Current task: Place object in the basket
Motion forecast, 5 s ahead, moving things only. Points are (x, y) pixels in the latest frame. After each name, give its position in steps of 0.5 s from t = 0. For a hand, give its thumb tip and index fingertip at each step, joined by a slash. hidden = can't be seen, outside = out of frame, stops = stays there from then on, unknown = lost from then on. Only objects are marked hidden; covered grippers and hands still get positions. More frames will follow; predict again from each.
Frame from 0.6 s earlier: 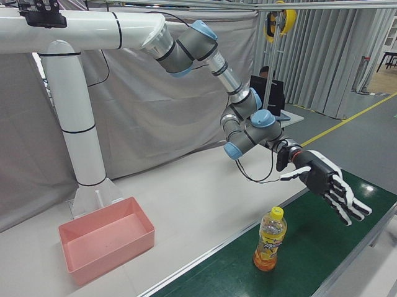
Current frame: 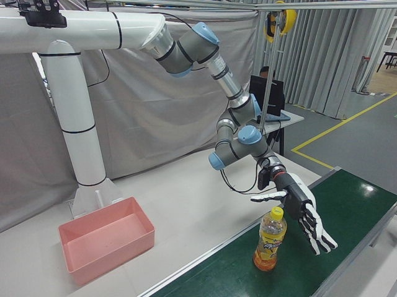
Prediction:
iced tea bottle with yellow cap: (270, 240) (269, 241) (268, 242) (269, 238) (236, 227) (188, 219) (145, 214) (109, 209) (109, 208) (110, 210) (113, 215)
five-fingered robot hand: (251, 199)/(336, 246) (251, 213)/(313, 248) (251, 228)/(289, 250) (253, 233)/(270, 248) (221, 222)/(230, 233) (173, 210)/(179, 223) (131, 200)/(132, 220) (97, 191)/(92, 219) (99, 189)/(88, 228) (101, 185)/(87, 232) (101, 181)/(90, 233)

